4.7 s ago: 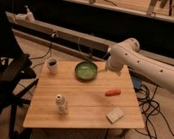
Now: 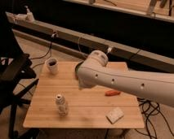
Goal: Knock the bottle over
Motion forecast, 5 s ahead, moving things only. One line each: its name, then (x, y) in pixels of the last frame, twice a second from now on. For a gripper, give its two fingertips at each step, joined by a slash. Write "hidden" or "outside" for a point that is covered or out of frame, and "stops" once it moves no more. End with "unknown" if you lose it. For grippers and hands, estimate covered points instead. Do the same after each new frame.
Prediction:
clear plastic bottle: (62, 105) (62, 105) (62, 105) (62, 105) (62, 105) (62, 105) (62, 105) (62, 105) (62, 105) (61, 104) (59, 103)
robot's right gripper: (81, 88)/(92, 86) (85, 90)/(87, 90) (80, 99)/(82, 99) (75, 97)/(85, 96) (70, 100)/(80, 99) (75, 100)/(77, 100) (77, 104)/(78, 104) (72, 110)/(74, 110) (64, 110)/(75, 108) (64, 109)/(75, 107) (63, 107)/(75, 106)

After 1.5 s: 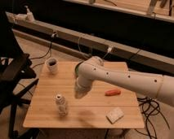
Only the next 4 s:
clear plastic bottle: (62, 105) (62, 105) (62, 105) (62, 105) (62, 105) (62, 105) (61, 104) (59, 103) (56, 101)
robot's right gripper: (75, 97)/(85, 96) (70, 100)/(80, 99) (75, 100)/(77, 100) (77, 104)/(78, 104) (72, 110)/(74, 110) (64, 110)/(75, 108) (64, 109)/(75, 107) (63, 107)/(75, 106) (61, 107)/(73, 106)

